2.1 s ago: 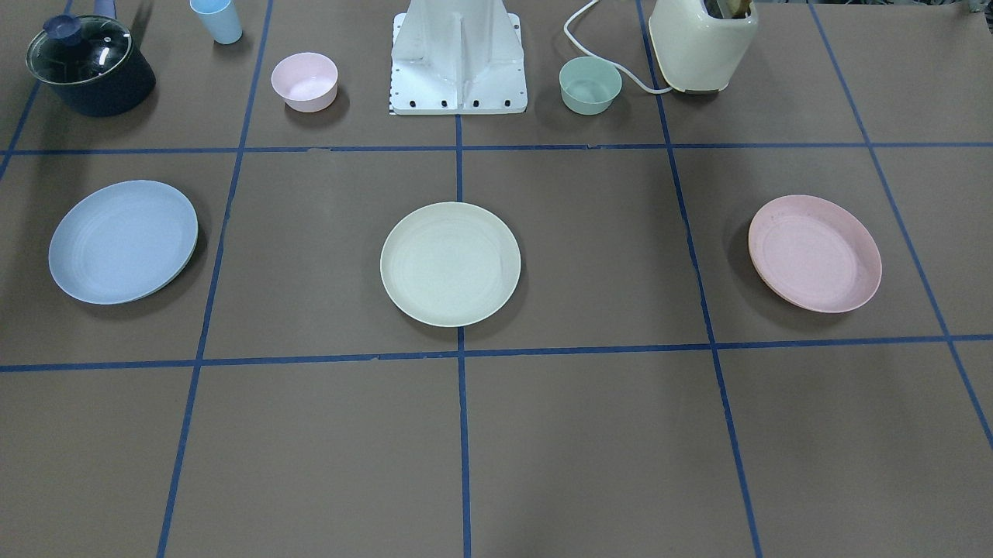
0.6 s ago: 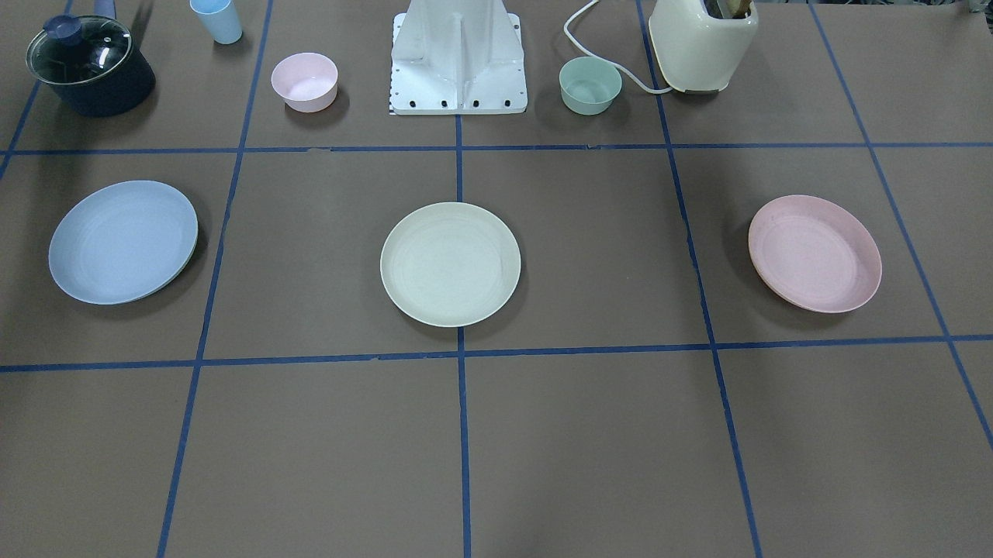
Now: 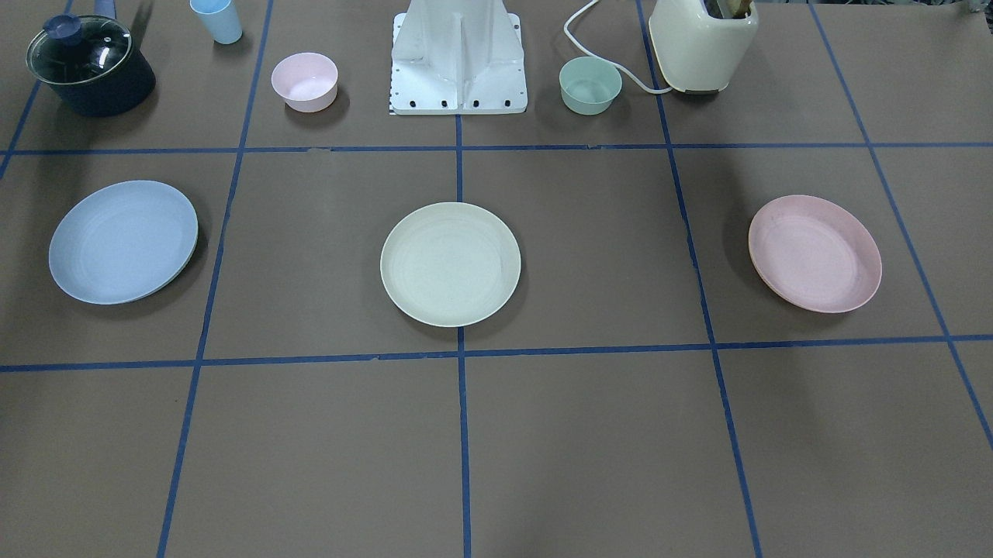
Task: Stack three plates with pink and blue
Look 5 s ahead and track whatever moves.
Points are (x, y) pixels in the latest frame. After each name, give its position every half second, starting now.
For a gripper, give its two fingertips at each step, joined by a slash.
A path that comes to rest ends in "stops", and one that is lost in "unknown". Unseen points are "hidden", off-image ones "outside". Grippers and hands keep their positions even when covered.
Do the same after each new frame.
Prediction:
pink plate: (815, 254) (815, 254) (815, 254) (815, 254) (808, 251) (794, 244) (740, 235) (645, 225) (561, 223) (504, 242) (451, 261)
robot's left gripper: outside/(979, 244) (977, 262)/(924, 243) (923, 262)/(880, 245) (893, 263)/(861, 250) (875, 262)/(860, 256) (861, 261)/(859, 260) (836, 256)/(834, 255) (772, 236)/(769, 235) (614, 238)/(612, 238) (542, 265)/(540, 265) (525, 261)/(522, 261)

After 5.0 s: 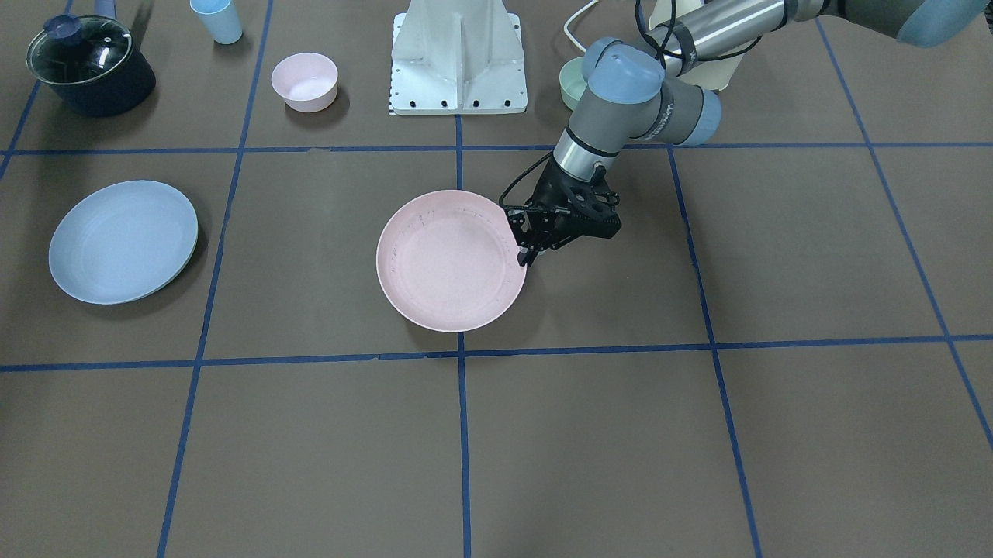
blue plate: (124, 242) (124, 242) (124, 242) (124, 242) (124, 242) (124, 242) (124, 242) (135, 239) (164, 230) (193, 222) (293, 237)
robot's left gripper: (526, 262)/(523, 261) (519, 258)/(517, 257) (525, 258)/(509, 256) (551, 245)/(500, 234) (655, 214)/(596, 193) (849, 228)/(779, 198) (905, 228)/(831, 198) stops
robot's right gripper: outside outside outside outside outside (44, 208)/outside (79, 224)/(27, 229) (81, 231)/(48, 234) (74, 234)/(71, 234) (119, 225)/(116, 226) (215, 240)/(213, 241)

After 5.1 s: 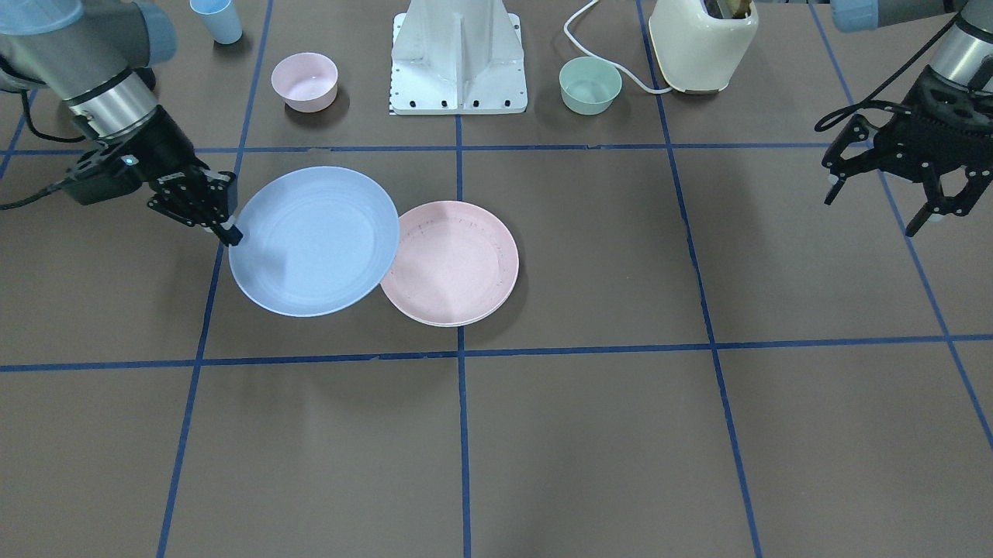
blue plate: (313, 240) (364, 247) (415, 254) (443, 259) stops
robot's left gripper: (906, 231)/(832, 202) (905, 232)/(831, 203) (905, 232)/(831, 203) (905, 234)/(831, 206) (904, 235)/(831, 206) (908, 235)/(834, 207) (936, 236)/(861, 213) outside/(981, 230) outside outside outside
robot's right gripper: (236, 243)/(234, 244) (343, 243)/(341, 244) (366, 247)/(363, 247) (373, 248)/(371, 248) (387, 247)/(372, 248) (386, 257)/(332, 257) (261, 290)/(189, 295) (14, 288)/outside outside outside outside

